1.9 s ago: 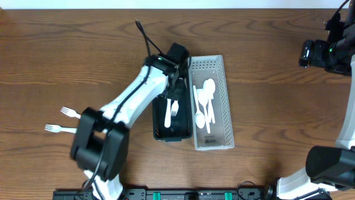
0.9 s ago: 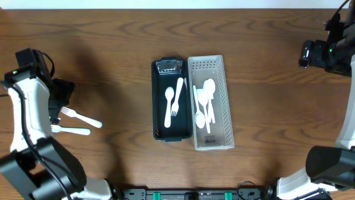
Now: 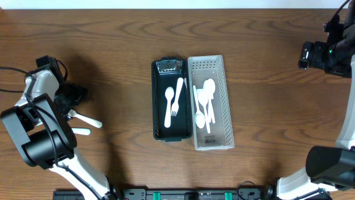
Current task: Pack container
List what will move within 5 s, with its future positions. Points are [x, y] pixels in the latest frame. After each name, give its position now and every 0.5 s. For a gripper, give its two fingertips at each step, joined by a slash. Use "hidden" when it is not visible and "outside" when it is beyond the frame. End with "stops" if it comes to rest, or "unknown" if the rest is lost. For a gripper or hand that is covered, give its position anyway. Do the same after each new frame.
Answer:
white plastic fork: [82, 117] [82, 117] [84, 113] [91, 110] [134, 87] [164, 96] [165, 102] [161, 106] stops
robot's left gripper: [70, 118]/[83, 99] [73, 116]/[85, 99] [79, 113]/[83, 108] [87, 113]/[88, 112] [131, 67]/[132, 67] [167, 90]/[167, 90] [161, 98]/[169, 99] [105, 74]/[124, 72] [43, 129]/[52, 102] [62, 144]/[69, 120] [62, 138]/[68, 118]

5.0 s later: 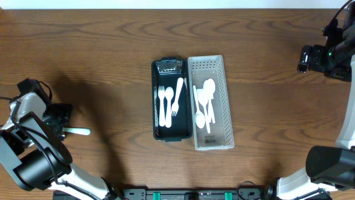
pale mint plastic fork: [68, 130] [68, 128] [69, 122] [108, 111] [146, 100] [167, 103] [171, 109] stops
robot's left gripper: [62, 138]/[68, 118] [64, 129]/[68, 117] [67, 123]/[67, 122] [84, 100]/[85, 99] [150, 79]/[151, 79] [167, 95]/[173, 97] [157, 81]/[177, 87] [100, 18]/[132, 18] [66, 27]/[100, 22] [72, 76]/[105, 70] [79, 102]/[111, 97]
robot's right gripper: [299, 67]/[330, 74] [299, 67]/[330, 74] [299, 67]/[330, 74] [299, 67]/[330, 73] [300, 60]/[332, 67] [300, 60]/[332, 66] [299, 49]/[332, 56] outside outside [275, 54]/[311, 49] [277, 85]/[310, 89]

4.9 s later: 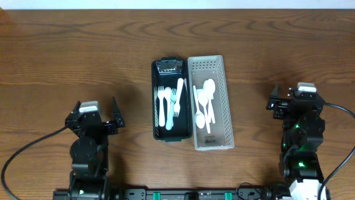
robot's left gripper: [80, 102]/[112, 97] [81, 104]/[112, 100] [89, 124]/[118, 121] [92, 137]/[120, 135] [92, 137]/[120, 135] [92, 137]/[120, 135] [92, 137]/[120, 135] [85, 113]/[117, 111] [96, 112]/[126, 113] stops
robot's right gripper: [277, 84]/[310, 88] [271, 100]/[302, 103] [266, 127]/[295, 129] [276, 103]/[310, 107] [261, 111]/[293, 111] stops

